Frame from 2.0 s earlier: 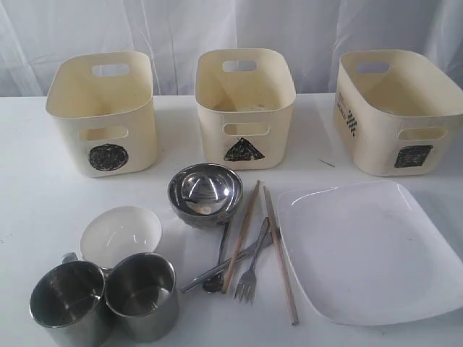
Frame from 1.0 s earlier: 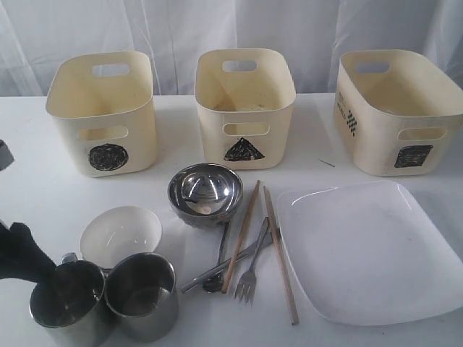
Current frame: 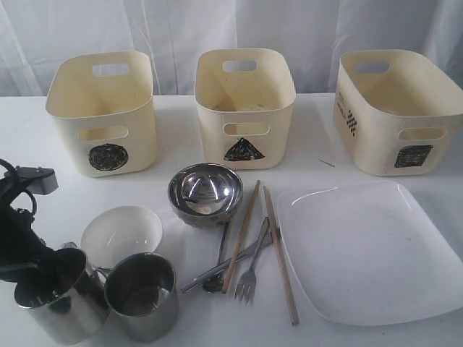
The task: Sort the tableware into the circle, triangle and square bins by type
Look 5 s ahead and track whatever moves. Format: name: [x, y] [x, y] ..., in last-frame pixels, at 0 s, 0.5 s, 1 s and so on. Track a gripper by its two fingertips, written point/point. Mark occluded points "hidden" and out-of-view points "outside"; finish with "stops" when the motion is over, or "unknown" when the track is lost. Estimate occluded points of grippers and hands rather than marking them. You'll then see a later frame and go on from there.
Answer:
steel mug: [62, 295] [38, 241] [56, 71] [97, 90] [99, 103] [100, 114] stops
small white bowl: [122, 238] [123, 237] [123, 237] [123, 237] [123, 237] [123, 237] [123, 237] [123, 237] [111, 223] [86, 110] [72, 34]
black robot gripper: [64, 269]/[49, 282] [29, 211]/[16, 224] [49, 58]/[41, 71] [101, 72]/[93, 79] [81, 119]/[73, 129] [71, 164]/[65, 177] [107, 201]/[100, 214] [123, 213]/[110, 237] [113, 200]/[102, 215] [84, 94]/[76, 107] [74, 17]/[70, 30]

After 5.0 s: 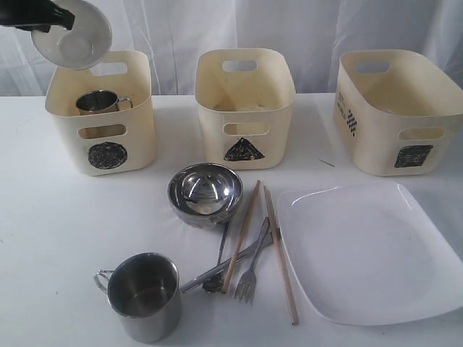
small white bowl: [72, 34] [92, 62] [99, 85] [93, 88] stops
steel mug: [143, 297] [143, 297] [143, 297] [143, 297] [143, 297] [143, 297] [143, 297] [143, 297] [143, 297] [138, 286] [110, 208]
black robot gripper: [74, 17]/[70, 30] [94, 46]/[91, 56] [101, 68]/[98, 78] [99, 67]/[87, 81] [90, 41]/[82, 54] [77, 60]/[72, 72] [131, 187]/[119, 199] [135, 247]/[120, 256] [150, 276]/[133, 277] [144, 275]/[128, 277] [109, 198]/[97, 202]

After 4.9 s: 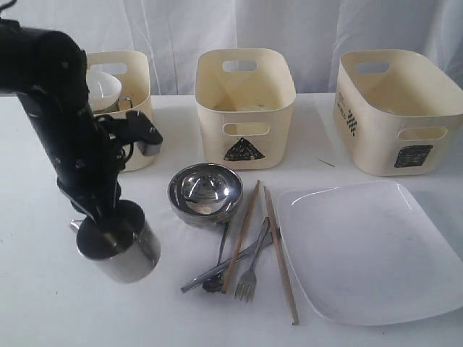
steel mug: [118, 241] [77, 73] [95, 64] [107, 97] [111, 112] [113, 121] [116, 131] stops
steel bowl: [205, 195] [205, 195] [205, 195] [205, 195] [205, 195] [205, 195] [205, 195] [205, 195] [205, 195] [197, 189] [175, 174]
black robot gripper: [116, 230]/[103, 233] [84, 71]/[76, 80] [101, 54]/[93, 64] [120, 89]/[110, 98] [147, 115]/[136, 127] [177, 139]/[165, 153] [207, 162]/[194, 180] [208, 175]/[192, 191] [205, 188]/[191, 201] [190, 182]/[177, 191] [171, 153]/[156, 162]

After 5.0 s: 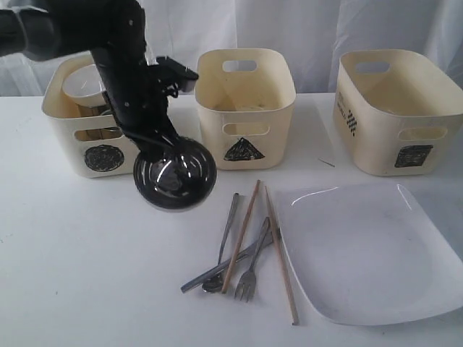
steel bowl: [175, 174] [148, 105] [106, 42] [107, 65] [108, 88] [112, 94] [113, 96] [113, 96] [113, 96] hidden hidden
black robot gripper: [171, 153]/[156, 162] [145, 82]/[133, 88] [93, 14]/[84, 28] [97, 43]/[87, 54] [101, 71]/[91, 81] [104, 49]/[91, 66] [111, 51]/[101, 63] [175, 142]/[164, 152] [244, 183]/[229, 200] [273, 202]/[255, 222] [274, 211]/[255, 230]

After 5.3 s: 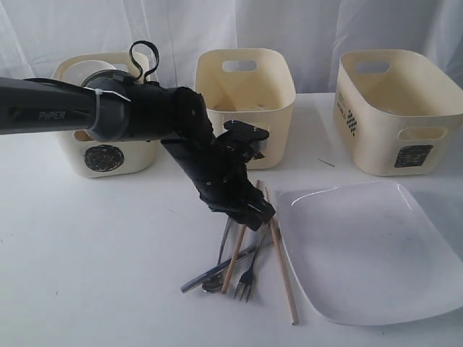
wooden chopstick: [241, 237] [241, 237] [246, 183] [251, 129] [255, 75] [263, 45] [253, 94] [245, 121] stops
wooden chopstick: [280, 255] [280, 255] [276, 256] [272, 257] [268, 257] stops
steel knife: [231, 262] [231, 262] [228, 259] [225, 256] [223, 253] stops
steel spoon: [222, 245] [221, 245] [215, 243] [209, 241] [203, 239] stops
black robot gripper: [274, 213]/[255, 231] [272, 225]/[254, 241] [275, 180]/[260, 194] [277, 134]/[266, 148] [280, 89]/[272, 101] [289, 71]/[280, 83] [275, 95]/[267, 107] [291, 161]/[280, 173] [320, 249]/[305, 262] [316, 266]/[303, 279] [318, 272]/[306, 284]

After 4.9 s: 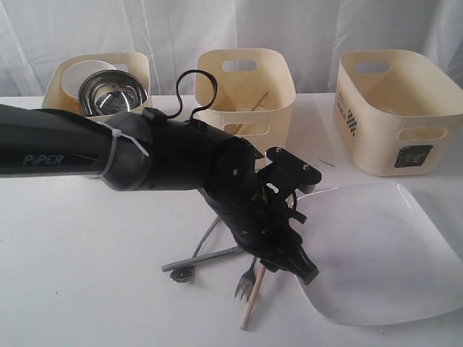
wooden chopstick: [268, 257] [268, 257] [268, 257] [268, 257] [271, 256] [279, 239] [293, 154] [259, 60] [253, 87] [247, 115] [246, 120]
steel fork: [254, 262] [254, 262] [254, 262] [254, 262] [251, 260] [242, 257] stops
black robot gripper: [318, 272]/[307, 284] [315, 273]/[303, 285] [311, 275]/[299, 286] [310, 280]/[298, 290] [306, 282]/[295, 293] [306, 268]/[295, 279] [316, 188]/[304, 201] [285, 78]/[276, 93] [262, 114]/[253, 128] [239, 150]/[230, 162] [226, 192]/[214, 204]

